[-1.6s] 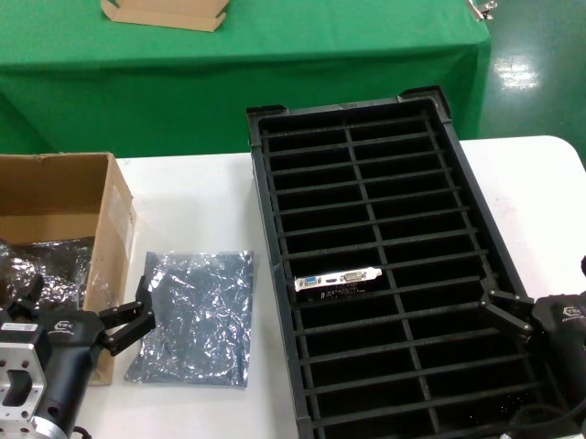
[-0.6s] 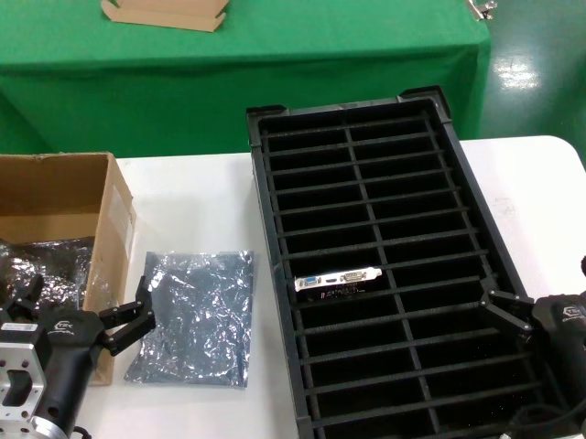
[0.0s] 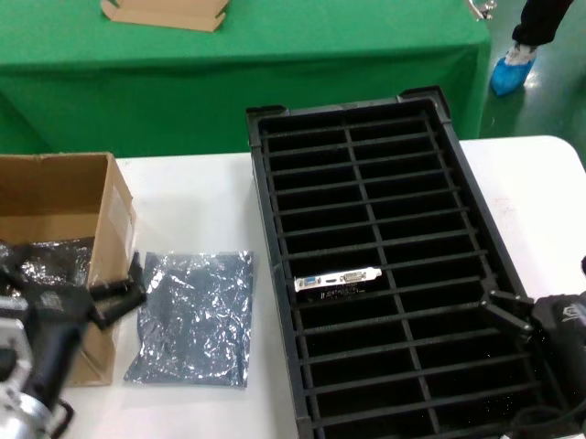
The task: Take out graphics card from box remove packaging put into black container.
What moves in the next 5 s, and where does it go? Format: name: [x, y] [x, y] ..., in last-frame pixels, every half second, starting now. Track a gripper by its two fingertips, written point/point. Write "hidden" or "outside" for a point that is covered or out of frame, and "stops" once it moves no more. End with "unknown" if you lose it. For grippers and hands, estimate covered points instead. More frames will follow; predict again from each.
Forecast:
crinkled translucent antistatic bag: [37, 283] [37, 283] [37, 283] [37, 283] [37, 283] [37, 283] [37, 283] [37, 283] [37, 283] [37, 271] [37, 268]
black graphics card: [33, 284] [33, 284] [33, 284] [33, 284] [33, 284] [33, 284] [33, 284] [33, 284] [33, 284] [33, 275] [33, 272]
left gripper: [25, 247]/[136, 253] outside outside [0, 187]/[32, 220] outside [13, 219]/[0, 297] [16, 226]/[4, 305] [23, 237]/[11, 319] [22, 243]/[11, 316] [20, 237]/[8, 300] [19, 234]/[5, 294]

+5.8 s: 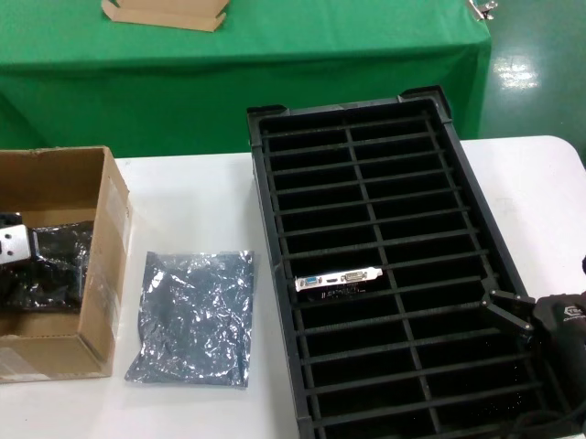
crinkled translucent antistatic bag: [37, 267] [37, 267] [37, 267] [37, 267] [37, 267] [37, 267] [37, 265] [37, 261] [37, 253] [36, 243] [33, 208]
black graphics card: [33, 270] [33, 270] [33, 270] [33, 270] [33, 270] [33, 270] [33, 267] [32, 262] [31, 256] [28, 244] [22, 211]
left gripper: [16, 229]/[2, 288] [19, 226]/[9, 291] [22, 225]/[12, 296] [26, 228]/[11, 303] [25, 232]/[13, 309] [24, 243]/[17, 308] [25, 256]/[21, 293] [26, 262]/[23, 277] [24, 254]/[23, 262] [17, 238]/[16, 245] [3, 201]/[3, 207]

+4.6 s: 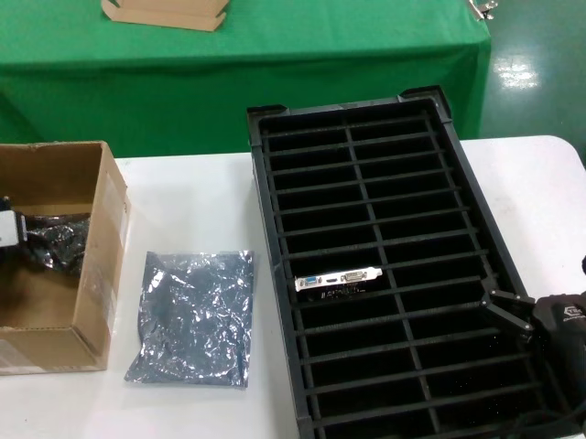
crinkled translucent antistatic bag: [36, 241] [32, 199] [34, 162] [29, 101] [33, 95] [46, 100] [67, 109] [83, 111] [76, 112] [76, 114] [87, 108]
black graphics card: [27, 241] [20, 203] [18, 166] [18, 112] [20, 105] [32, 106] [58, 112] [78, 112] [70, 114] [71, 119] [83, 113]
left gripper: [16, 235]/[15, 241] [0, 192]/[0, 198] outside outside outside outside [21, 75]/[22, 79] [41, 76]/[43, 81] [30, 76]/[32, 81] [33, 80]/[35, 84] [50, 69]/[52, 73]
right gripper: [483, 280]/[584, 260] [483, 280]/[584, 260] [483, 280]/[584, 260] [483, 280]/[584, 260] [422, 208]/[521, 175] [259, 147]/[350, 85] [140, 147]/[212, 76] [120, 145]/[165, 97] [132, 129]/[148, 112] [137, 128]/[141, 123] [140, 142]/[145, 136]

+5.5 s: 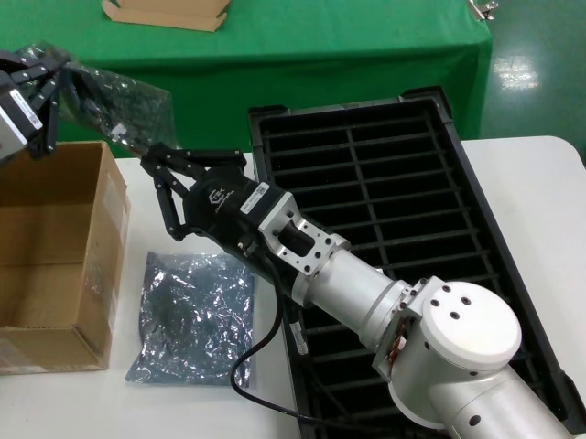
crinkled translucent antistatic bag: [99, 101] [113, 106] [106, 102] [108, 102] [112, 103] [124, 112] [132, 118] [127, 120] [114, 106] [83, 69] [56, 50]
black graphics card: [95, 108] [107, 115] [103, 115] [107, 116] [113, 117] [123, 123] [130, 130] [130, 132] [128, 118] [109, 86] [100, 76]
left gripper: [68, 57]/[70, 61] [81, 65]/[84, 70] [87, 60]/[90, 65] [87, 63]/[90, 67] [88, 66]/[91, 70] [100, 66]/[103, 71] [107, 74]/[110, 78] [97, 82]/[99, 86] [82, 78]/[84, 83] [47, 74]/[50, 78] outside
right gripper: [143, 157]/[148, 150] [153, 156]/[159, 149] [139, 166]/[144, 160] [136, 159]/[150, 147] [135, 152]/[159, 130] [123, 162]/[176, 119] [122, 166]/[185, 114] [141, 160]/[178, 123] [151, 142]/[163, 127] [133, 114]/[143, 103] [123, 99]/[131, 90]

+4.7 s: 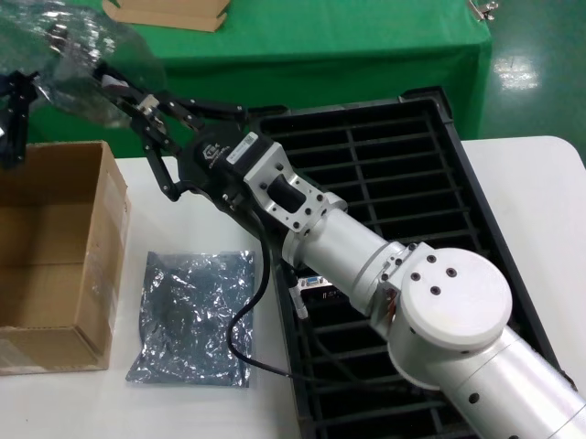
crinkled translucent antistatic bag: [73, 57] [54, 43] [48, 31] [43, 42] [95, 94] [147, 145] [189, 196] [189, 245] [218, 270] stops
black graphics card: [103, 75] [119, 73] [239, 47] [354, 18] [359, 23] [364, 29] [363, 34] [340, 41] [334, 75] [331, 135] [333, 198]
left gripper: [36, 72]/[38, 76] outside [3, 33]/[5, 39] [18, 29]/[20, 36] [72, 97]/[74, 104] [126, 166]/[128, 172] [169, 230]/[171, 235] [169, 276]/[172, 282] [174, 276]/[165, 283] [168, 250]/[137, 262] [152, 239]/[111, 252]
right gripper: [127, 105]/[136, 95] [142, 93]/[150, 84] [256, 60]/[263, 52] [363, 31]/[370, 22] [369, 37]/[376, 29] [374, 44]/[382, 36] [375, 51]/[382, 43] [352, 59]/[359, 51] [347, 89]/[354, 81] [344, 141]/[350, 132] [350, 197]/[354, 188]

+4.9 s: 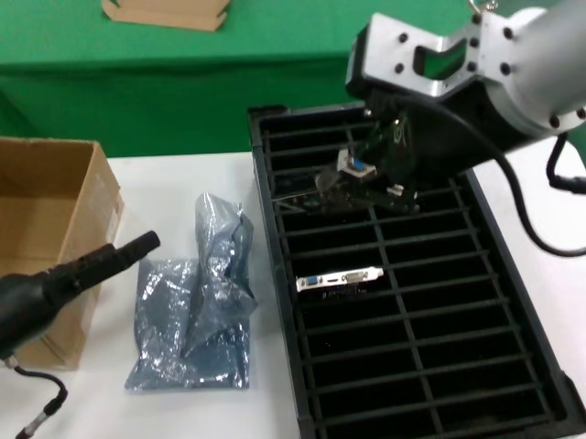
black graphics card: [334, 190] [328, 227] [331, 252] [346, 284] [360, 294] [370, 301] [376, 306] [376, 308] [373, 313] [380, 315] [385, 316]
left gripper: [156, 238]/[115, 252] [136, 241]/[94, 253] [114, 196]/[82, 204] [57, 126]/[32, 117] [6, 98]/[0, 91] outside outside outside outside outside outside
right gripper: [351, 191]/[355, 182] [345, 220]/[349, 211] [349, 244]/[353, 235] [366, 275]/[370, 266] [377, 286]/[381, 277] [385, 297]/[388, 287] [388, 304]/[391, 295] [386, 308]/[389, 299] [384, 312]/[386, 303] [390, 313]/[393, 304] [396, 314]/[398, 305]

